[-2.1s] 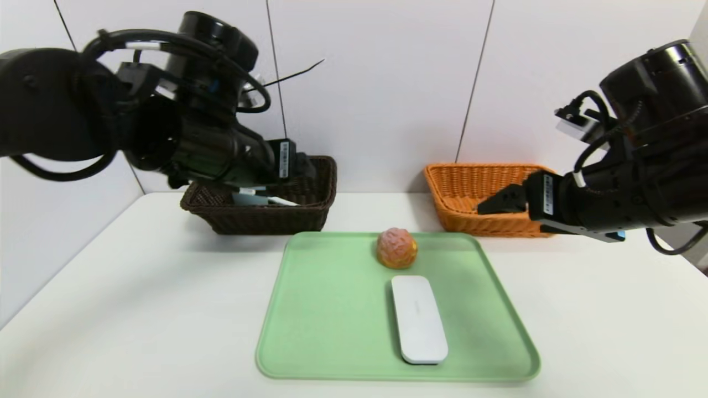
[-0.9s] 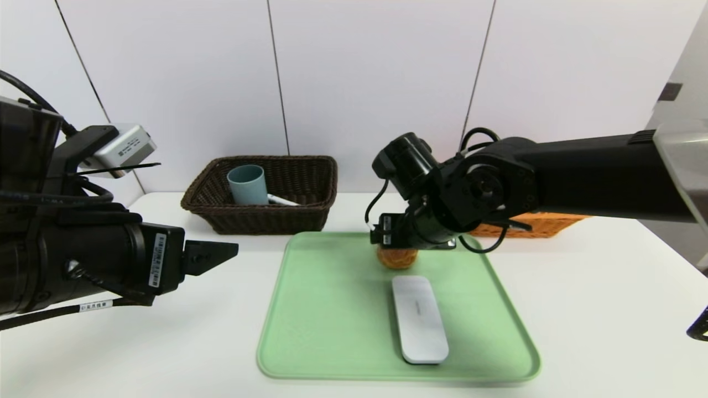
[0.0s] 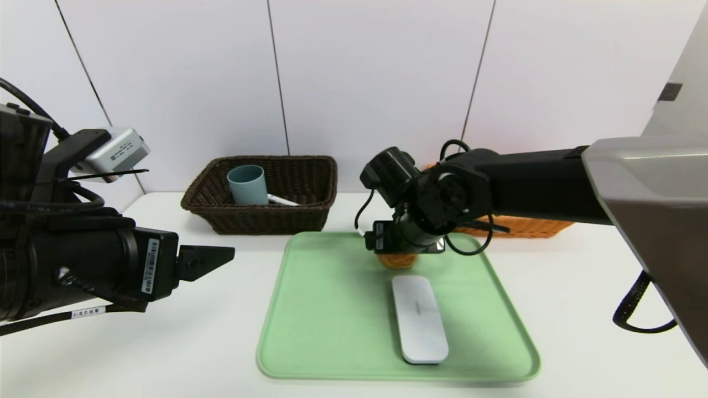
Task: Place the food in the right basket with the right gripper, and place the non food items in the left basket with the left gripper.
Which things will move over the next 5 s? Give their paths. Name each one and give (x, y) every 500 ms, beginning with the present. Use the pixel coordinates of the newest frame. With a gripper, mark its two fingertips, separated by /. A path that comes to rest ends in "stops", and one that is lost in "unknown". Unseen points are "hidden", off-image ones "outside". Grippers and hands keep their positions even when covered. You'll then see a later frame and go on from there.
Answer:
pink-topped cream puff: (397, 249) (395, 249) (395, 240) (419, 186) (452, 159) (472, 170) (463, 194) (464, 195) (464, 195) hidden hidden
robot's left gripper: (163, 239)/(229, 250) (162, 246)/(228, 257) (161, 246)/(228, 257) (164, 247)/(230, 259) (167, 248)/(233, 259) (176, 236)/(241, 246) (176, 238)/(241, 248) (175, 238)/(240, 248) (198, 201)/(263, 208) (274, 185)/(336, 196) (351, 220)/(417, 231)
robot's right gripper: (374, 248)/(424, 246) (379, 250)/(415, 249) (386, 245)/(409, 245) (397, 195)/(421, 198) (471, 129)/(494, 136) (467, 167)/(486, 174) (455, 186)/(482, 194) (454, 178)/(490, 187) (473, 156)/(519, 166) (557, 175)/(619, 172) (643, 217)/outside

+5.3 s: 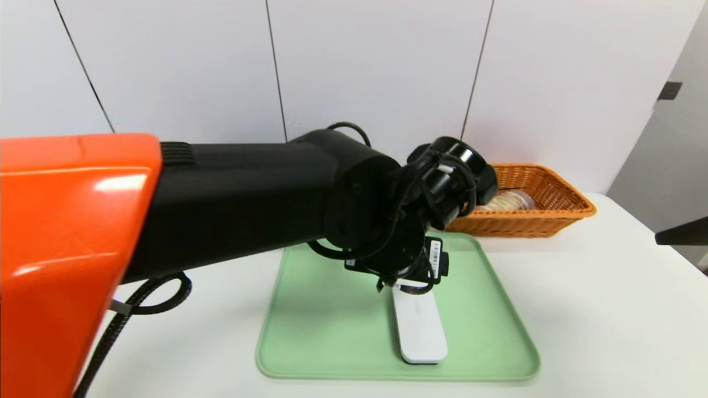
flat white case: (419, 320) (419, 320) (419, 320) (419, 320) (419, 316) (417, 301) (403, 277) (355, 227) (308, 176) (292, 171) (295, 191)
robot's left gripper: (366, 255)/(430, 264) (378, 282)/(442, 288) (384, 296)/(448, 300) (384, 302)/(446, 306) (388, 306)/(439, 310) (395, 307)/(431, 310) (391, 252)/(430, 251) (293, 140)/(325, 131) (274, 138)/(302, 129) (281, 156)/(306, 151) (284, 176)/(308, 172)
robot's right gripper: (662, 241)/outside (666, 258)/outside (673, 274)/outside (668, 271)/outside (666, 271)/outside (666, 270)/outside (666, 272)/outside (660, 276)/outside (648, 256)/outside stops

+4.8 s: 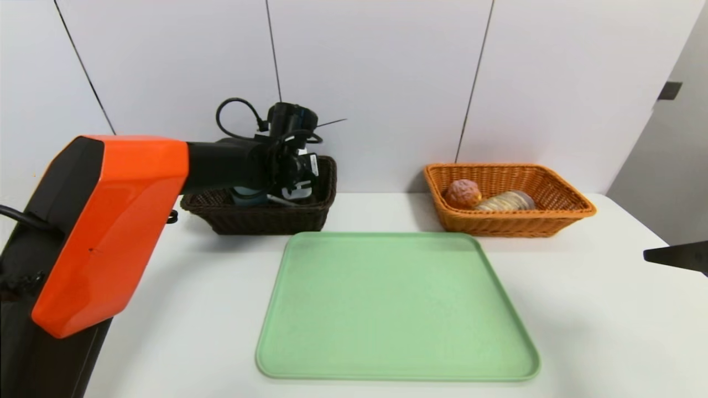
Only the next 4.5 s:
flat white case: (295, 186) (294, 198) stops
robot's left gripper: (284, 171)/(308, 167) (284, 180)/(310, 176) (278, 177)/(313, 172) (242, 103)/(292, 101) (49, 61)/(137, 55) outside outside outside outside outside
robot's right gripper: (649, 258)/outside (648, 260)/outside (648, 262)/outside (661, 260)/outside outside outside outside outside outside outside

